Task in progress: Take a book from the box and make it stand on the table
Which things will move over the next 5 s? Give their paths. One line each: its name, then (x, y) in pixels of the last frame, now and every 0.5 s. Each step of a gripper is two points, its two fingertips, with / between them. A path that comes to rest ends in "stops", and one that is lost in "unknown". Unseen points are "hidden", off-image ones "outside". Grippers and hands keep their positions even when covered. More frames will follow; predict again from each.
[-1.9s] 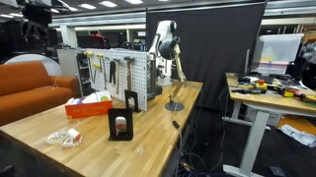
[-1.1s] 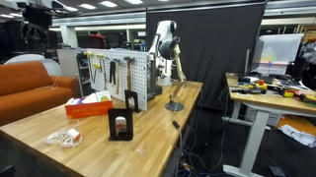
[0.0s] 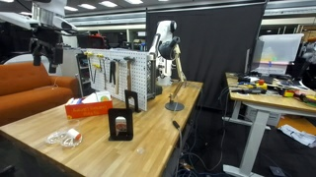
gripper: (53, 73)/(38, 66) (58, 72)/(44, 66) (69, 79)/(56, 73) (80, 78)/(67, 72) (80, 78)/(67, 73) (87, 82)/(73, 79) (98, 87)/(85, 85) (96, 88)/(83, 87) (96, 88)/(84, 87) (97, 91)/(85, 89) (103, 93)/(92, 92)

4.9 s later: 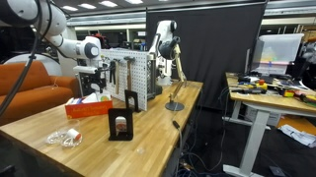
small white book with green circle: (104, 98) (104, 98) (104, 98) (104, 98) (105, 98) (108, 94) (111, 91) (107, 93) (97, 102) (91, 115) (90, 118)
gripper: (101, 93)/(90, 92) (106, 93)/(96, 92) (109, 94)/(98, 93) (108, 95)/(101, 95) (106, 94)/(104, 94) (109, 91)/(108, 91) (114, 84)/(113, 84) (111, 85)/(110, 85) (98, 97)/(98, 97) (94, 111)/(93, 110) (93, 113)/(93, 112)

